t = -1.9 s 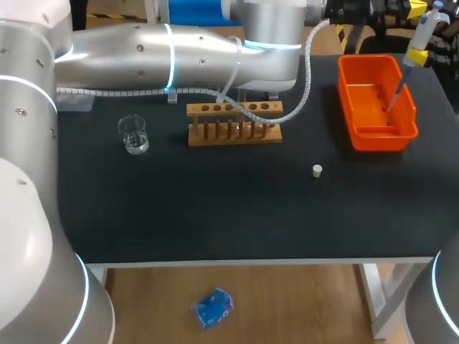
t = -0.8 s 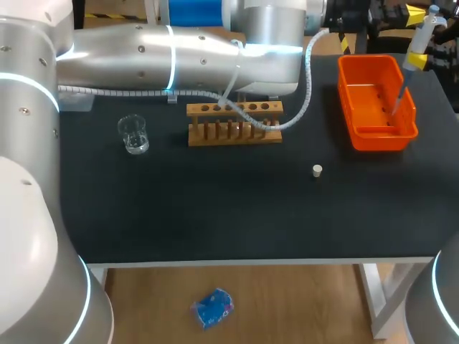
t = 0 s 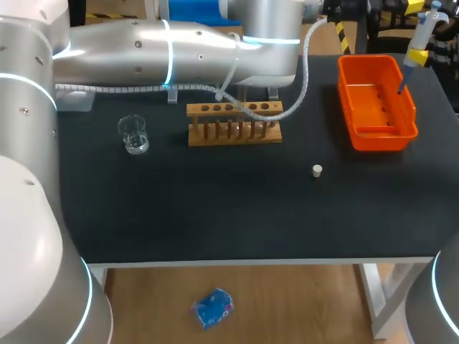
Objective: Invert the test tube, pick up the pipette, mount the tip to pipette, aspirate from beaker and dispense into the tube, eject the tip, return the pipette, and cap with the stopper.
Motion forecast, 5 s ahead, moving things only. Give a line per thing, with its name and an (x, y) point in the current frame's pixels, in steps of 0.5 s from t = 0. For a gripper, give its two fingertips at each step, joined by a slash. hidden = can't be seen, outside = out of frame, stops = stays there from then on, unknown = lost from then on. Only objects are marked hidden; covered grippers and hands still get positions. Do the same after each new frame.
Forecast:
white and blue pipette: (420, 44) (420, 44) (420, 44) (418, 44) (396, 55) (369, 64) (369, 64) (339, 86) (299, 96) (274, 101) (261, 103)
robot's left gripper: (425, 1)/(425, 2) outside outside/(380, 14) outside/(373, 14) (339, 7)/(353, 34) (298, 48)/(317, 76) (286, 50)/(303, 79) (264, 66)/(277, 95) (255, 74)/(266, 103) (255, 78)/(267, 107) (259, 80)/(271, 109)
robot's right gripper: (406, 51)/(407, 44) (406, 51)/(407, 44) (406, 51)/(407, 44) (406, 51)/(406, 44) (386, 62)/(385, 55) (357, 77)/(354, 70) (357, 76)/(355, 69) (327, 98)/(324, 90) (285, 113)/(281, 104) (263, 114)/(259, 106) (251, 117)/(247, 109)

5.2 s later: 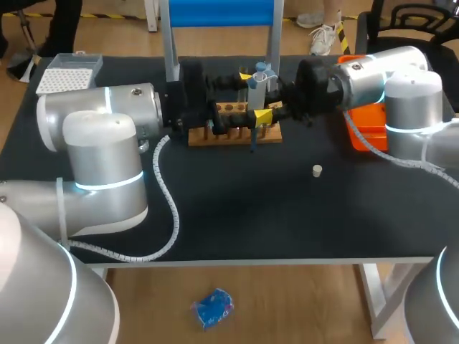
white and blue pipette: (257, 103) (256, 104) (256, 104) (257, 105) (258, 105) (246, 91) (223, 63) (216, 44) (219, 45) (210, 42) (199, 35)
robot's left gripper: (259, 82)/(271, 110) (260, 83)/(270, 107) (260, 85)/(270, 106) (261, 88)/(267, 101) (263, 91)/(267, 99) (249, 75)/(254, 82) (224, 46)/(232, 51) (213, 23)/(221, 25) (216, 25)/(225, 26) (206, 22)/(215, 23) (194, 16)/(203, 17)
robot's right gripper: (248, 117)/(244, 109) (247, 117)/(242, 109) (247, 118)/(242, 110) (247, 118)/(243, 110) (249, 120)/(244, 112) (268, 124)/(254, 98) (302, 90)/(292, 63) (297, 62)/(296, 39) (295, 61)/(294, 38) (285, 56)/(291, 36) (263, 47)/(274, 30)

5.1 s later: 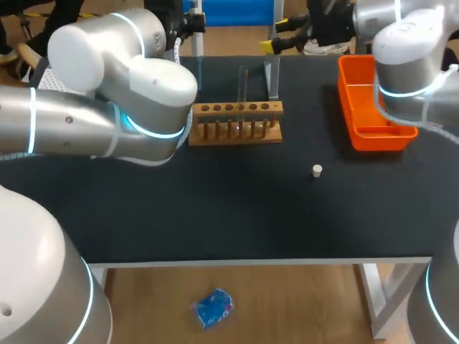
white and blue pipette: (197, 33) (190, 27) (186, 22) hidden hidden hidden hidden hidden hidden hidden hidden
robot's left gripper: (193, 15)/(202, 15) (185, 9)/(194, 9) (181, 6)/(190, 7) (179, 3)/(188, 3) (179, 4)/(188, 4) (179, 5)/(188, 5) (180, 8)/(189, 9) (180, 11)/(189, 11) (182, 14)/(191, 15) (183, 15)/(192, 16) (176, 17)/(200, 18)
robot's right gripper: (259, 46)/(271, 29) (242, 39)/(256, 24) (233, 35)/(247, 21) stops

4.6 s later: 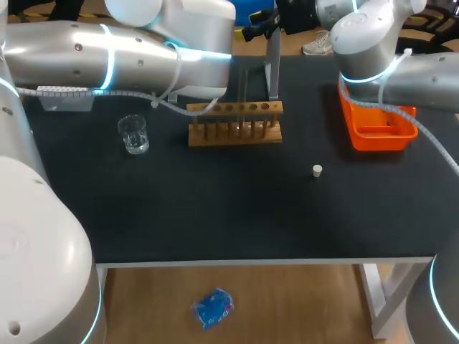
robot's left gripper: (183, 15)/(192, 16) (174, 16)/(202, 17) (178, 19)/(210, 22) (189, 31)/(218, 42) (196, 41)/(219, 59) (198, 40)/(216, 59) (205, 45)/(216, 66) (212, 47)/(223, 69) (217, 53)/(227, 75) (223, 55)/(233, 77) (223, 55)/(233, 77)
robot's right gripper: (233, 35)/(247, 21) (233, 35)/(247, 21) (232, 35)/(246, 21) (245, 46)/(251, 26) (268, 59)/(272, 35) (270, 60)/(273, 37) (292, 81)/(294, 56) (304, 100)/(307, 75) (313, 115)/(316, 89) (313, 115)/(316, 89) (318, 142)/(323, 119)

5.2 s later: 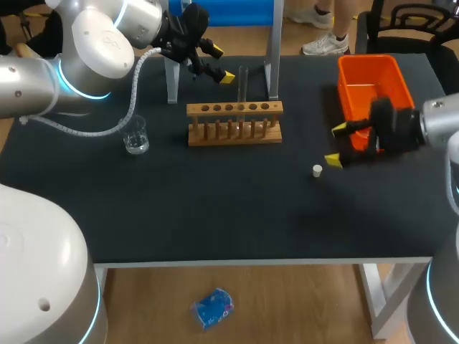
robot's right gripper: (324, 158)/(330, 134) (329, 173)/(337, 148) (331, 177)/(339, 151) (324, 183)/(334, 158) (314, 180)/(326, 158) (312, 176)/(320, 161) (309, 173)/(315, 162) (308, 172)/(313, 162) (309, 172)/(313, 164) stops

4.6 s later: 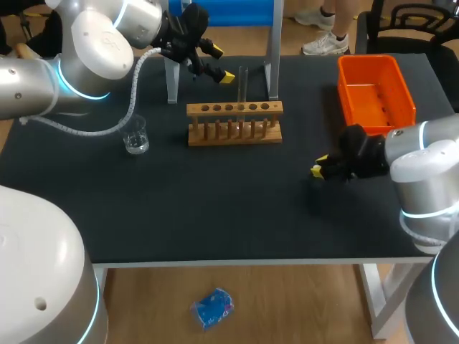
small white stopper: (317, 171) (316, 165) (314, 147) (312, 109) (290, 77) (277, 68) (269, 69) (250, 66) (247, 65) (243, 65) (243, 67)
robot's right gripper: (311, 172)/(315, 165) (312, 170)/(314, 166) (308, 148)/(310, 143) (310, 109)/(309, 104) (285, 73)/(285, 69) (274, 66)/(274, 61) (265, 70)/(264, 65) (245, 63)/(244, 59) (240, 62)/(239, 58) (238, 64)/(237, 60) (239, 67)/(237, 63)

